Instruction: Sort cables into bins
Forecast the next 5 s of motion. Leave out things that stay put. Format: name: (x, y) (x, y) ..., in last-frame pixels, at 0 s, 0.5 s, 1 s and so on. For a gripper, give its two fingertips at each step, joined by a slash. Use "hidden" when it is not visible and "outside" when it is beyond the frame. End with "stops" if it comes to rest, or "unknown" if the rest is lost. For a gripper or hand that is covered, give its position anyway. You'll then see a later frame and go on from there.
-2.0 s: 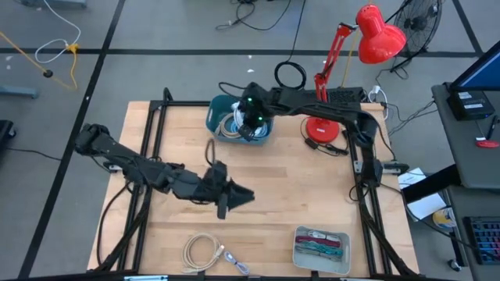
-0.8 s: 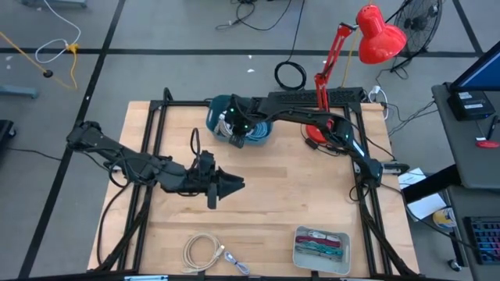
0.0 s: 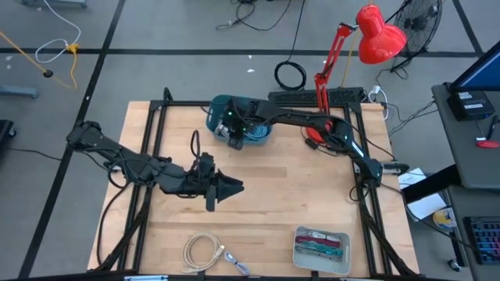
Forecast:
robot's left gripper: (243, 182)/(244, 187) (243, 181)/(245, 186) (243, 181)/(244, 187) (243, 182)/(245, 187) (244, 182)/(245, 187) (242, 183)/(244, 188) (215, 213)/(217, 220) (210, 233)/(213, 240) (224, 260)/(223, 268) (242, 262)/(239, 270) (231, 255)/(228, 263)
robot's right gripper: (230, 136)/(233, 130) (244, 123)/(247, 117) (259, 120)/(259, 119) (249, 122)/(249, 122) (253, 117)/(253, 117) (252, 114)/(253, 113) (266, 180)/(267, 173) (265, 227)/(266, 219) (265, 229)/(266, 222) (280, 227)/(283, 220) (286, 229)/(289, 222)

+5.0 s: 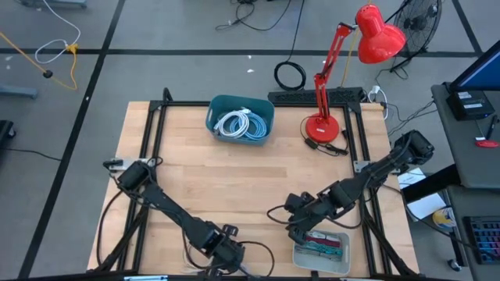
small lavender cable bundle: (237, 264) (237, 257) (237, 255) (245, 226) (239, 190) (245, 189) (245, 190) (254, 204) (279, 216) (305, 230) hidden
robot's left gripper: (231, 255)/(228, 263) (227, 250)/(225, 258) (224, 256)/(224, 257) (234, 232)/(234, 232) (235, 201)/(236, 202) (240, 199)/(240, 200) (240, 207)/(241, 212) (225, 220)/(227, 230) (223, 219)/(225, 228) (222, 219)/(224, 228) (222, 215)/(224, 223)
robot's right gripper: (286, 229)/(289, 222) (285, 230)/(288, 223) (280, 232)/(283, 225) (264, 225)/(267, 219) (249, 194)/(249, 189) (245, 187)/(245, 183) (245, 188)/(245, 187) (252, 205)/(252, 204) (278, 215)/(278, 214) (311, 233)/(311, 233) (328, 244)/(328, 244)

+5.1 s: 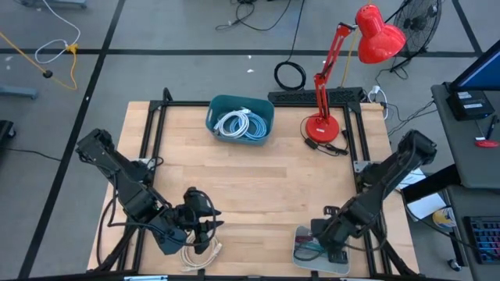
beige coiled cable: (199, 251) (199, 251) (199, 251) (199, 251) (199, 251) (199, 251) (199, 251) (201, 252) (207, 239) (221, 206) (231, 186)
robot's left gripper: (222, 214)/(224, 222) (221, 214)/(224, 223) (221, 214)/(223, 223) (220, 214)/(222, 223) (196, 198)/(201, 205) (195, 207)/(200, 213) (188, 233)/(191, 238) (191, 235)/(194, 241) (198, 229)/(198, 229) (208, 187)/(209, 188) (223, 173)/(224, 173)
robot's right gripper: (328, 245)/(328, 244) (331, 245)/(331, 245) (330, 249)/(329, 244) (325, 253)/(325, 245) (286, 255)/(284, 248) (261, 228)/(258, 220) (259, 222)/(256, 215) (259, 223)/(256, 215) (257, 220)/(256, 213) (254, 211)/(254, 205) (241, 209)/(241, 202)

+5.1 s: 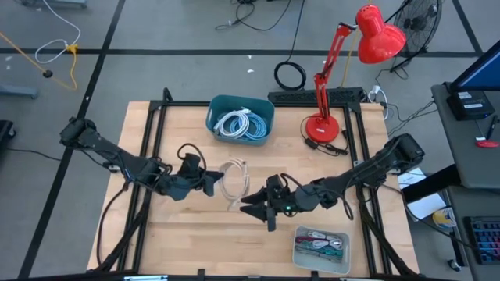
beige coiled cable: (234, 182) (231, 184) (229, 186) (225, 185) (222, 184) (221, 185) (224, 182) (225, 182) (227, 183) (229, 183) (233, 179)
robot's left gripper: (223, 173)/(224, 173) (221, 176)/(222, 176) (219, 180)/(219, 180) (218, 175)/(218, 176) (206, 172)/(206, 172) (208, 173)/(208, 173) (219, 166)/(220, 167) (217, 172)/(218, 172) (214, 168)/(214, 169) (218, 171)/(219, 172) (220, 166)/(221, 168)
robot's right gripper: (240, 208)/(241, 201) (241, 211)/(241, 204) (241, 211)/(243, 204) (238, 201)/(240, 195) (239, 201)/(241, 195) (237, 195)/(240, 189) (238, 192)/(240, 187) (238, 191)/(241, 185) (238, 191)/(242, 186) (236, 187)/(239, 181) (238, 186)/(239, 184)

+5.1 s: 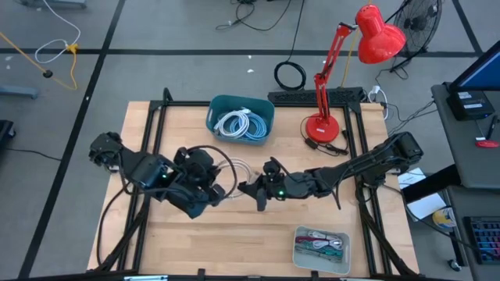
beige coiled cable: (234, 179) (236, 191) (249, 190) (264, 186) (263, 181) (257, 176) (257, 175) (258, 172) (259, 159) (259, 124) (256, 114)
robot's left gripper: (219, 166)/(221, 168) (190, 138)/(193, 140) (207, 162)/(207, 163) (233, 181)/(232, 181) (240, 176)/(233, 180) (254, 181)/(247, 186) (255, 189)/(252, 195) (252, 176)/(254, 179) (250, 160)/(251, 161) (253, 123)/(254, 123) (247, 112)/(248, 112)
robot's right gripper: (238, 186)/(239, 184) (241, 190)/(241, 189) (255, 190)/(255, 188) (273, 184)/(272, 182) (273, 182)/(273, 179) (265, 172)/(265, 170) (265, 172)/(265, 170) (265, 172)/(265, 170) (265, 171)/(265, 169) (265, 175)/(266, 167) (281, 166)/(278, 156)

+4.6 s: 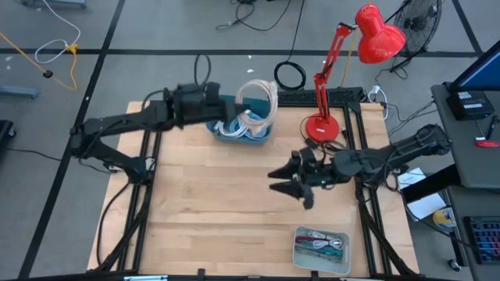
beige coiled cable: (257, 106) (256, 116) (248, 122) (249, 123) stops
robot's left gripper: (250, 110)/(251, 110) (248, 115)/(249, 114) (237, 120)/(238, 120) (238, 119)/(239, 119) (243, 127)/(244, 127) (240, 121)/(244, 121) (236, 98)/(240, 98) (254, 94)/(257, 96) (229, 117)/(231, 122) (215, 142)/(218, 146) (213, 154)/(213, 154)
robot's right gripper: (268, 181)/(267, 172) (283, 164)/(280, 154) (290, 161)/(287, 151) (288, 161)/(285, 150) (287, 161)/(284, 151) (287, 162)/(284, 152) (286, 162)/(284, 152) (302, 160)/(299, 150) (321, 164)/(321, 163) (322, 177)/(322, 177) (322, 185)/(322, 185)

